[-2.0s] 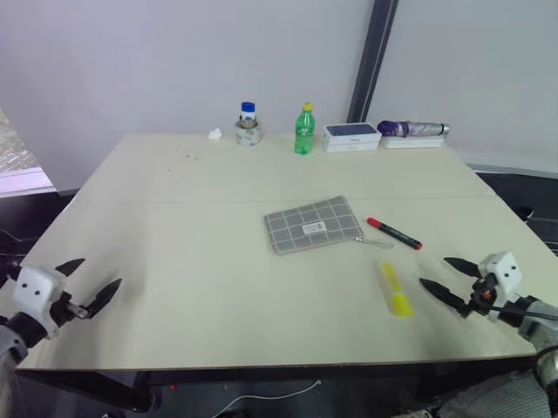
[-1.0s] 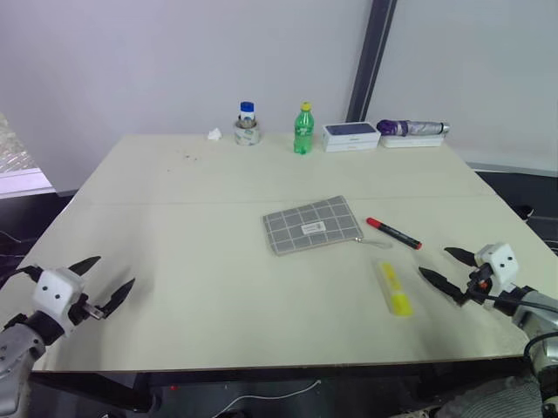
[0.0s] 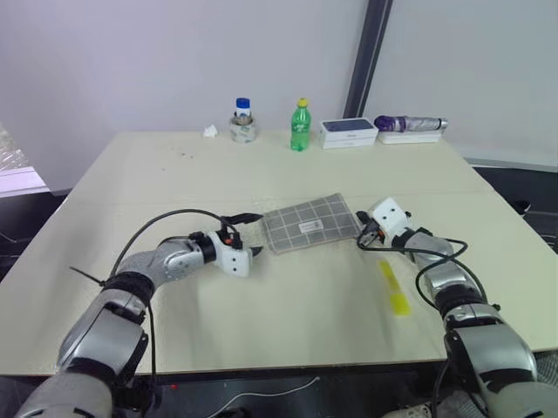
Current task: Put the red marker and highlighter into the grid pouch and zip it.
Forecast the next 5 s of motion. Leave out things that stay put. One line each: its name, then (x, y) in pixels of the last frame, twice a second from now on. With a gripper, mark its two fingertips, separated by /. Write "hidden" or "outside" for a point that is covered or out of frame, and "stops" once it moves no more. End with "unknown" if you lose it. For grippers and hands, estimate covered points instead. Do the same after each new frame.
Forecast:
gray grid zipper pouch: (312, 225) (311, 224) (308, 223) (306, 221) (305, 220) (287, 226) (273, 228) (271, 223) (270, 221) (272, 227) (280, 232)
left gripper: (263, 216)/(263, 247) (269, 215)/(267, 245) (269, 213)/(266, 243) (273, 220)/(269, 240) (277, 228)/(272, 236) (257, 233)/(253, 239) (239, 237)/(236, 244) (236, 234)/(235, 241) (236, 234)/(235, 241) (241, 238)/(239, 245) (249, 242)/(247, 249)
right gripper: (357, 212)/(357, 232) (355, 215)/(355, 235) (352, 215)/(352, 234) (351, 215)/(351, 234) (350, 214)/(351, 233) (344, 210)/(338, 236) (335, 225)/(314, 248) (327, 227)/(306, 243) (318, 230)/(313, 235) (300, 238)/(298, 241) (270, 253)/(268, 256)

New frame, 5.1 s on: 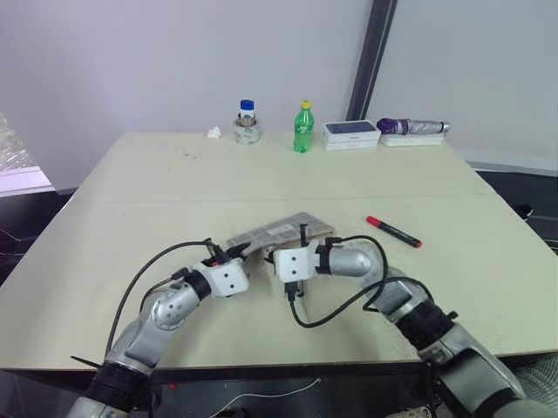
gray grid zipper pouch: (281, 233) (285, 235) (281, 230) (278, 229) (279, 228) (281, 227) (281, 228) (281, 228) (287, 228) (293, 229) (279, 228)
yellow highlighter: hidden (394, 288) (394, 288) (394, 288) (382, 283) (359, 272) (342, 261) (330, 259) (324, 258) (317, 257) (319, 256)
right gripper: (266, 255)/(264, 259) (261, 260)/(259, 268) (292, 251)/(288, 288) (372, 253)/(341, 270) (392, 274)/(364, 279) (367, 275)/(355, 281) (350, 264)/(339, 271) (337, 260)/(327, 268) (330, 257)/(320, 267) (322, 254)/(313, 266) (329, 256)/(319, 268)

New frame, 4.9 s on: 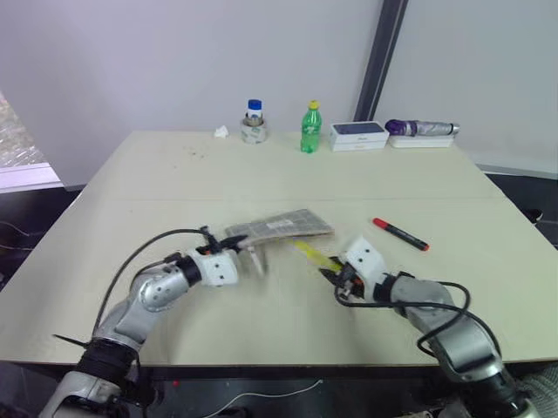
gray grid zipper pouch: (280, 228) (276, 227) (284, 234) (288, 240) (291, 245) (295, 248) (299, 248) (303, 250) (307, 249) (310, 249) (309, 255)
red-capped black marker: (396, 233) (396, 233) (396, 233) (396, 233) (396, 233) (396, 233) (396, 233) (386, 228) (357, 250) (328, 253) (309, 259)
left gripper: (248, 235)/(245, 243) (244, 235)/(242, 242) (252, 243)/(249, 251) (253, 246)/(250, 253) (253, 248)/(250, 256) (256, 250)/(252, 258) (261, 251)/(257, 259) (264, 252)/(261, 259) (271, 253)/(267, 261) (277, 256)/(273, 264) (285, 260)/(280, 268)
right gripper: (328, 257)/(318, 268) (333, 253)/(322, 263) (325, 249)/(316, 259) (339, 231)/(325, 249) (353, 213)/(334, 239) (393, 204)/(366, 224) (404, 225)/(384, 236) (392, 229)/(384, 236) (363, 251)/(359, 257) (328, 250)/(325, 256) (300, 253)/(298, 267)

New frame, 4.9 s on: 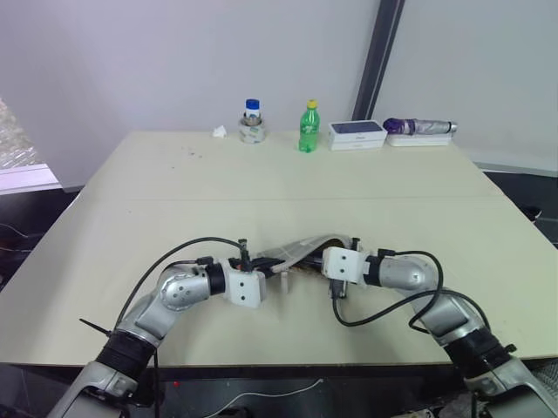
gray grid zipper pouch: (307, 254) (316, 257) (325, 263) (331, 263) (331, 262) (325, 259) (319, 256) (312, 253) (311, 252) (296, 253) (272, 254)
left gripper: (285, 260)/(280, 267) (285, 259)/(281, 268) (292, 270)/(287, 278) (296, 268)/(291, 275) (296, 265)/(290, 273) (290, 263)/(284, 271) (283, 260)/(278, 268) (276, 258)/(271, 266) (276, 256)/(270, 264) (252, 255)/(255, 270) (213, 256)/(228, 281)
right gripper: (296, 255)/(295, 261) (316, 243)/(312, 288) (317, 284)/(309, 326) (296, 287)/(279, 320) (289, 291)/(282, 302) (293, 290)/(287, 299) (298, 288)/(290, 300) (303, 285)/(293, 301) (275, 275)/(270, 282) (304, 269)/(297, 279) (349, 255)/(336, 276)

